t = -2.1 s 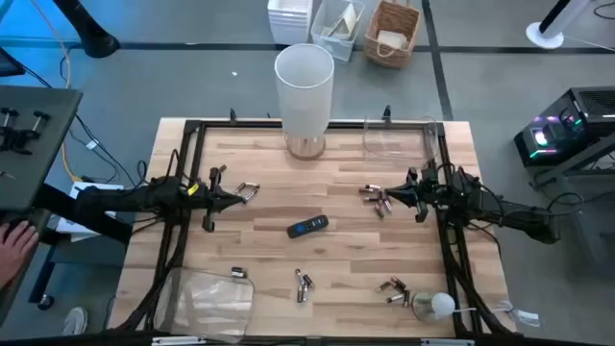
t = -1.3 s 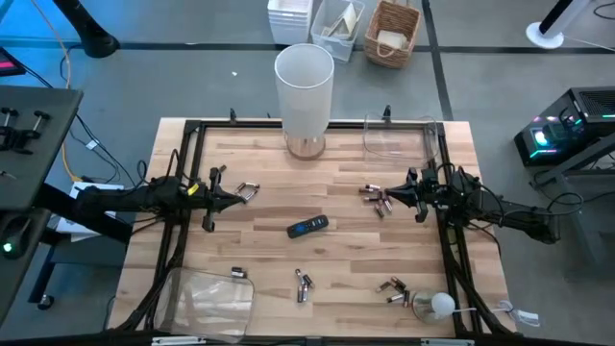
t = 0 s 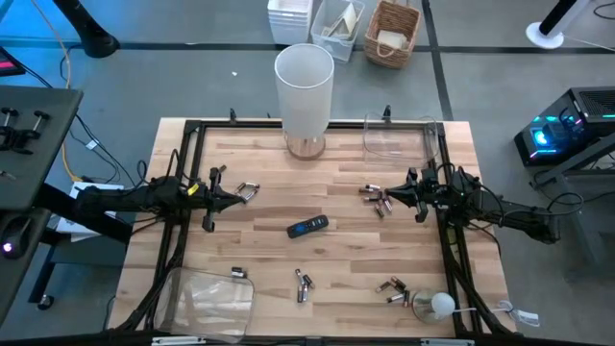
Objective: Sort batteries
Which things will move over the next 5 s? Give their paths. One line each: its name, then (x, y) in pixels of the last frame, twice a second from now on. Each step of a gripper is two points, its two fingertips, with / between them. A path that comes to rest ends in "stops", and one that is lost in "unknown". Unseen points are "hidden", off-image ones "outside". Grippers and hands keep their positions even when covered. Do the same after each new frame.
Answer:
black and copper battery: (380, 210) (380, 210) hidden hidden hidden hidden hidden hidden hidden hidden (397, 144)
robot's right gripper: (386, 192)/(386, 192) (387, 184)/(387, 184) (389, 198)/(389, 198) (373, 216)/(374, 216) (378, 212)/(384, 208) (378, 212)/(384, 209) (380, 216)/(381, 215) (377, 168)/(379, 167) (392, 134)/(401, 133) (371, 178)/(378, 173) (398, 270)/(398, 258)

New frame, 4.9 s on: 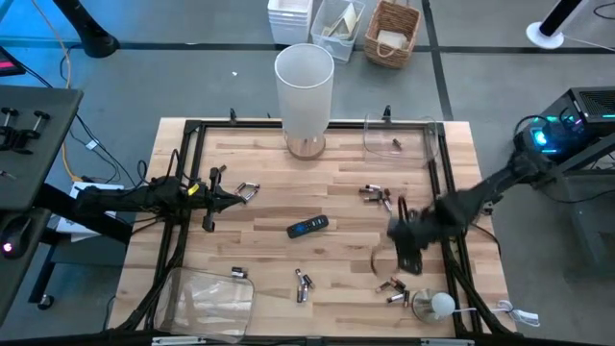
black and copper battery: (382, 286) hidden hidden hidden hidden hidden (389, 137) (389, 137) (389, 137) (389, 137) hidden
robot's right gripper: (400, 259)/(402, 248) (387, 290)/(383, 277) (381, 289)/(379, 282) (378, 238)/(378, 236) (391, 141)/(393, 140) (376, 142)/(385, 138) (336, 236)/(339, 228) (325, 279)/(328, 269) (310, 286)/(314, 276) (313, 286)/(318, 276) (322, 268)/(322, 266)

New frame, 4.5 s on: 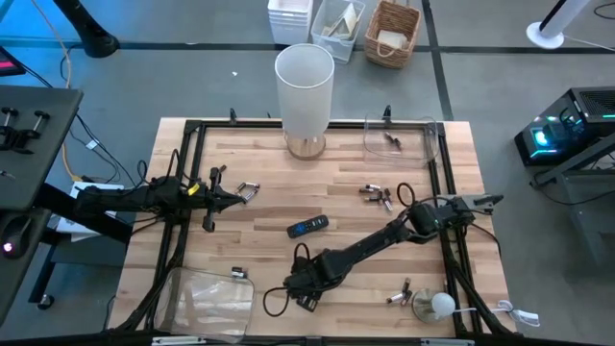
robot's right gripper: (313, 286)/(318, 276) (322, 268)/(322, 266) (374, 190)/(376, 189) (399, 140)/(401, 141) (377, 135)/(386, 134) (372, 204)/(376, 194) (367, 208)/(367, 197) (366, 205)/(366, 196) (347, 201)/(347, 199) (384, 126)/(386, 125) (385, 130)/(393, 128)

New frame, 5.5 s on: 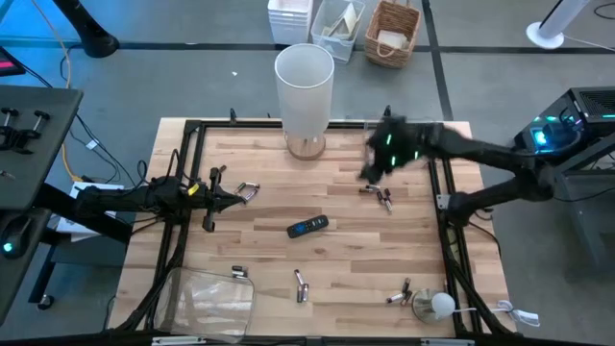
black and copper battery: (406, 284) (406, 284) (406, 284) (406, 284) (406, 285) (406, 286) hidden hidden (381, 150) stops
robot's right gripper: (358, 182)/(363, 177) (402, 271)/(412, 267) (406, 280)/(418, 280) (403, 282)/(414, 283) (403, 284)/(412, 285) (402, 276)/(404, 276) (361, 211)/(362, 211) (395, 134)/(397, 134) (387, 134)/(396, 135) (340, 185)/(346, 181) (309, 274)/(317, 270)

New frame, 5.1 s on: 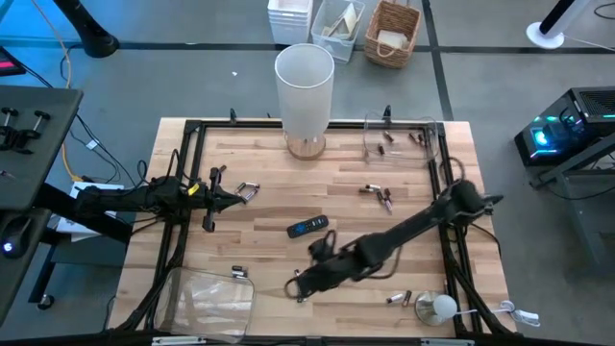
silver battery: (306, 292) hidden hidden hidden hidden hidden (321, 295) stops
robot's right gripper: (301, 281)/(310, 277) (289, 301)/(298, 296) (295, 294)/(305, 289) (291, 293)/(301, 289) (294, 293)/(304, 289) (300, 295)/(310, 291) (307, 295)/(315, 292) (315, 288)/(318, 287) (310, 288)/(312, 287) (339, 229)/(340, 227) (384, 161)/(386, 161)

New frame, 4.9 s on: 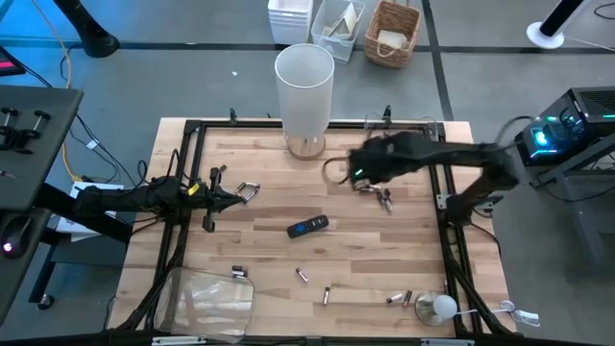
black and copper battery: (366, 190) (366, 190) (366, 190) (366, 190) hidden hidden hidden hidden hidden hidden (388, 156)
robot's right gripper: (374, 173)/(376, 172) (403, 139)/(405, 140) (392, 131)/(401, 132) (357, 171)/(362, 166) (358, 200)/(364, 192) (363, 196)/(365, 186) (362, 197)/(362, 187) (356, 190)/(356, 188) (381, 137)/(382, 135) (382, 148)/(395, 143) (377, 262)/(383, 253)

